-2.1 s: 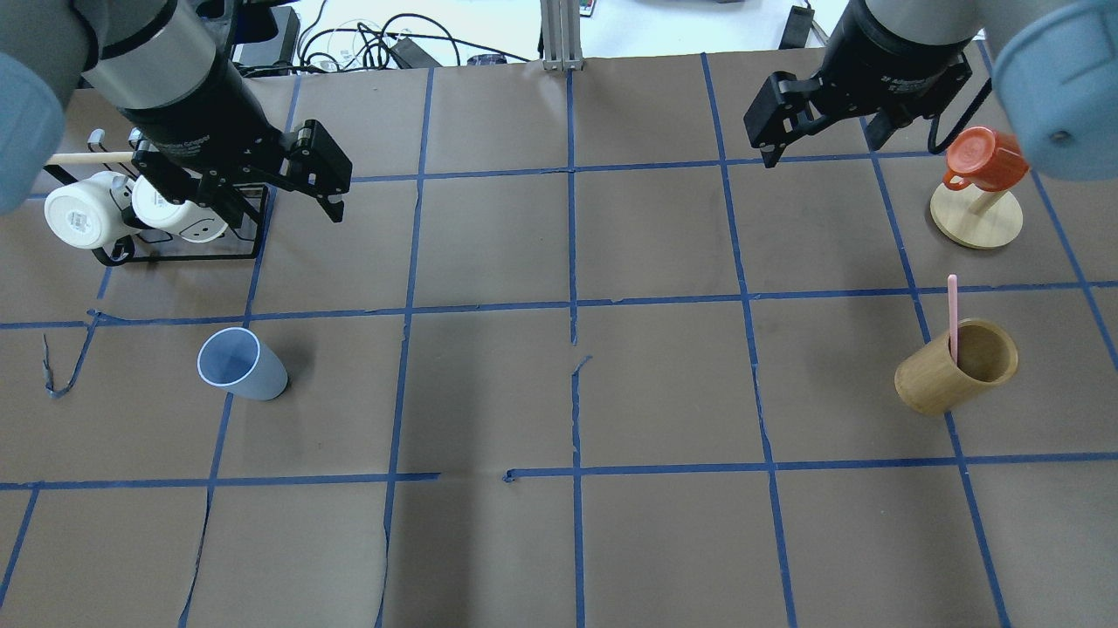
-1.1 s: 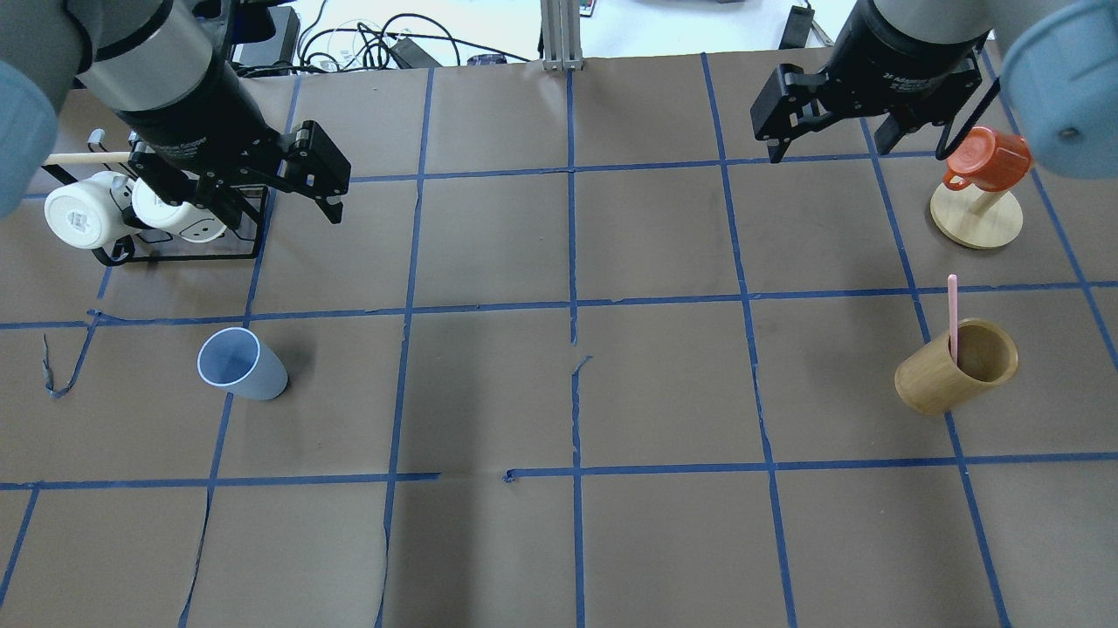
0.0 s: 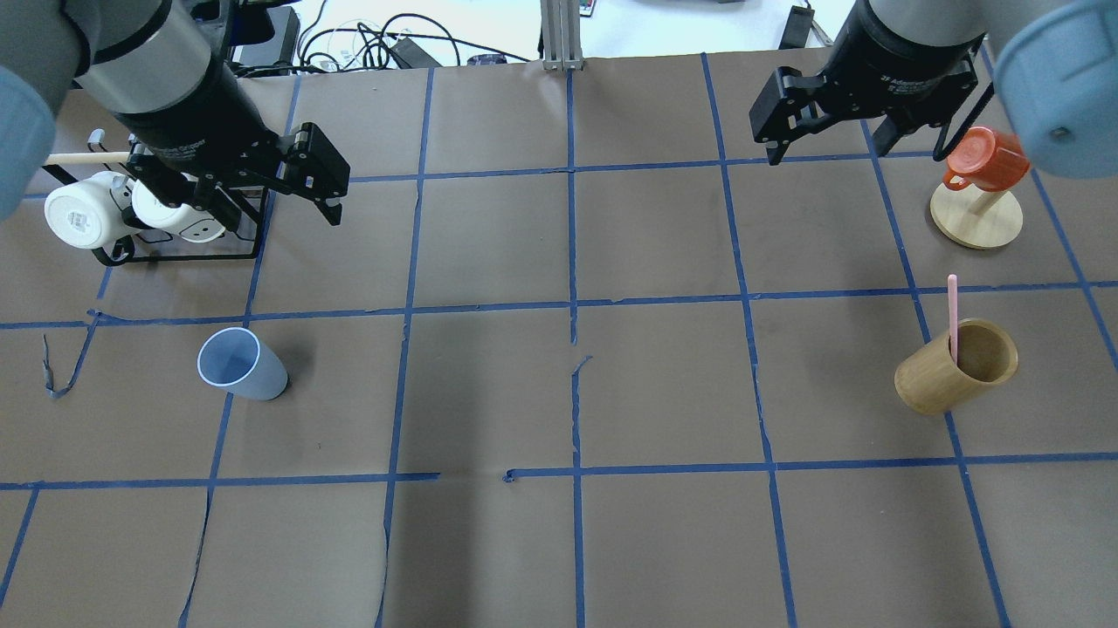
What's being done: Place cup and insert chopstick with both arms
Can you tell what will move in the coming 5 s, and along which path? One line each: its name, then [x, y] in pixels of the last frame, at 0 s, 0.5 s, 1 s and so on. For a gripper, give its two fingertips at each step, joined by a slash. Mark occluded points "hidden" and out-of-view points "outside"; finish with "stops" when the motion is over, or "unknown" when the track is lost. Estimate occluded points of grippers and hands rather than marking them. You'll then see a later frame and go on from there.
light blue cup: [243, 363] [243, 363] [243, 363] [243, 363] [243, 363] [243, 363] [240, 360] [234, 355] [309, 316] [437, 277] [535, 220]
robot's left gripper: [241, 224]/[334, 217] [241, 224]/[334, 218] [240, 224]/[333, 218] [232, 256]/[319, 251] [224, 320]/[296, 328] [226, 352]/[291, 364] [242, 364]/[286, 373] [252, 362]/[255, 363] [325, 319]/[328, 319] [462, 272]/[465, 272] [554, 222]/[557, 223]

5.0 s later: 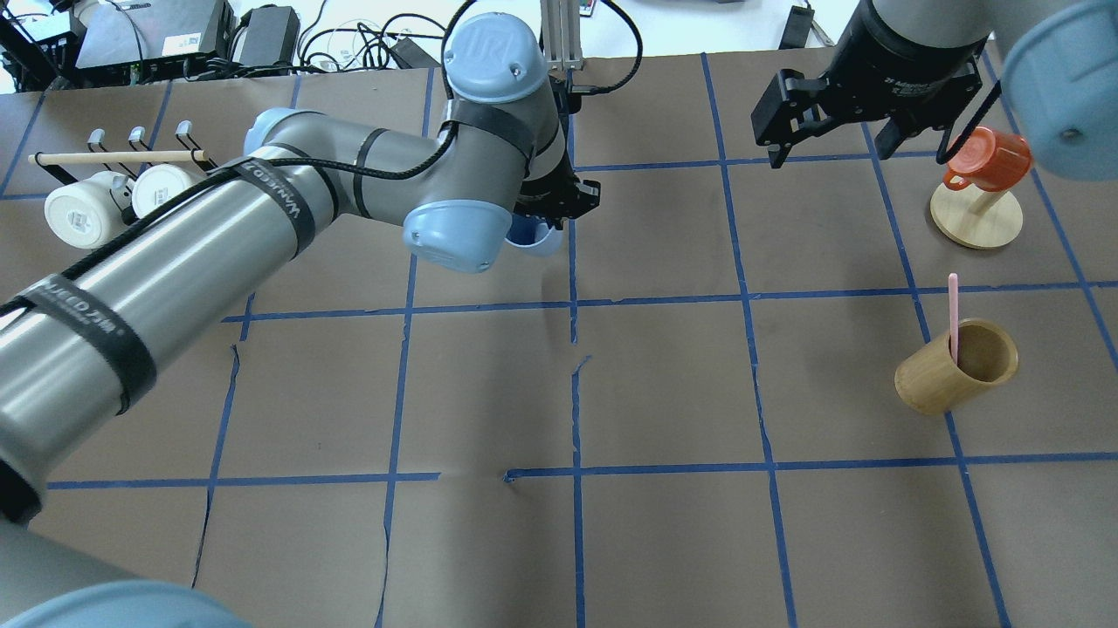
light blue cup: [533, 220] [568, 230] stops
robot's left gripper: [550, 222]/[553, 222] [584, 237]/[588, 237] [556, 187]/[616, 192] [467, 177]/[548, 179] [352, 244]/[443, 239] [269, 215]/[360, 216] [241, 197]/[332, 201] stops
robot's right gripper: [779, 157]/[878, 150] [780, 157]/[879, 149] [781, 156]/[880, 148] [795, 153]/[897, 140] [790, 147]/[890, 134] [784, 180]/[877, 161] [862, 220]/[926, 176] [932, 259]/[972, 213] [940, 300]/[973, 248] [939, 305]/[966, 258] [945, 293]/[957, 273]

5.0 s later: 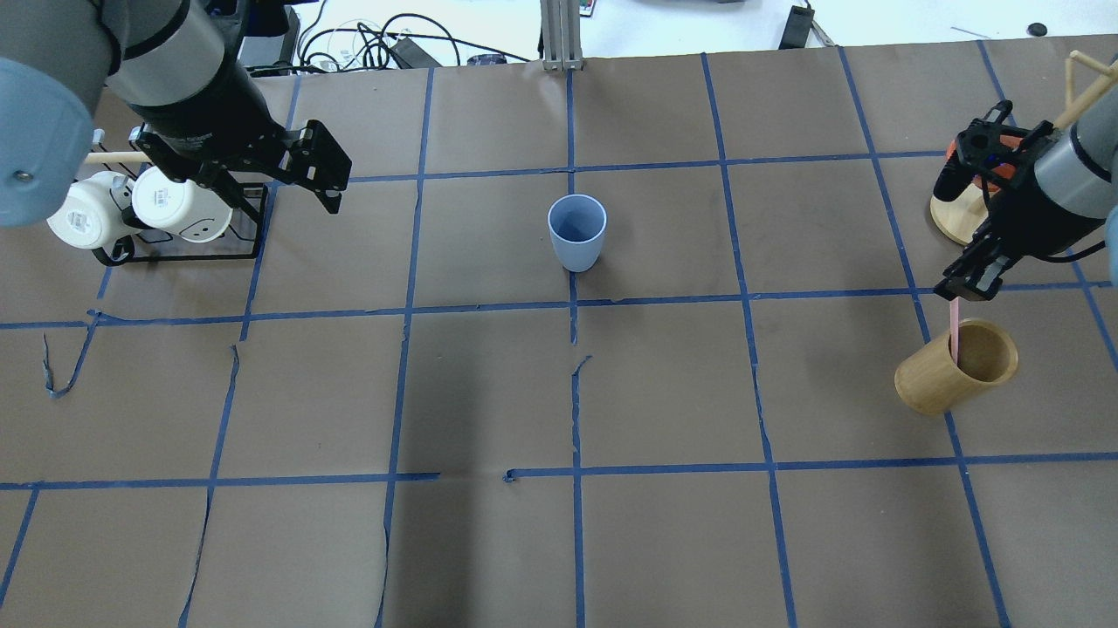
pink chopstick: [954, 337] [962, 332] [978, 303] [926, 233] [737, 177] [614, 129] [576, 141] [567, 160] [575, 183] [581, 196] [582, 189]
robot's right gripper: [944, 294]/[957, 274] [953, 278]/[957, 273] [979, 234]/[983, 229] [933, 150]/[938, 145] [721, 98]/[728, 94] [613, 58]/[619, 55] [562, 61]/[568, 58] [566, 96]/[572, 93] [572, 115]/[578, 112] [574, 141]/[588, 134] [565, 120]/[613, 105]

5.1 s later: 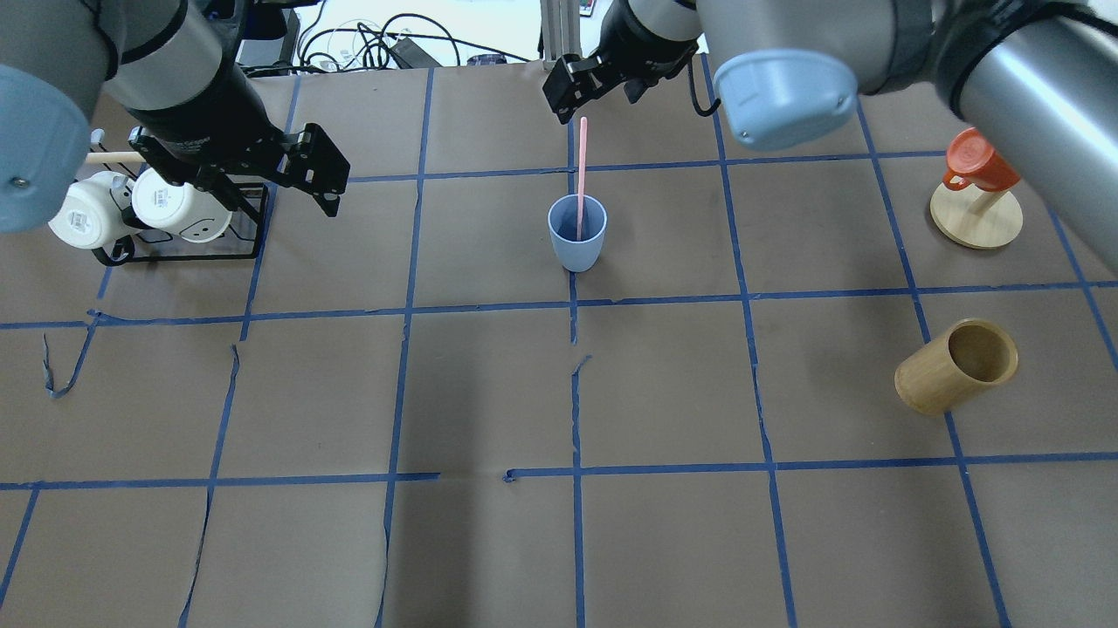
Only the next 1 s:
robot's right gripper: [574, 112]/[633, 95] [723, 125]/[802, 106] [791, 194]/[876, 172]

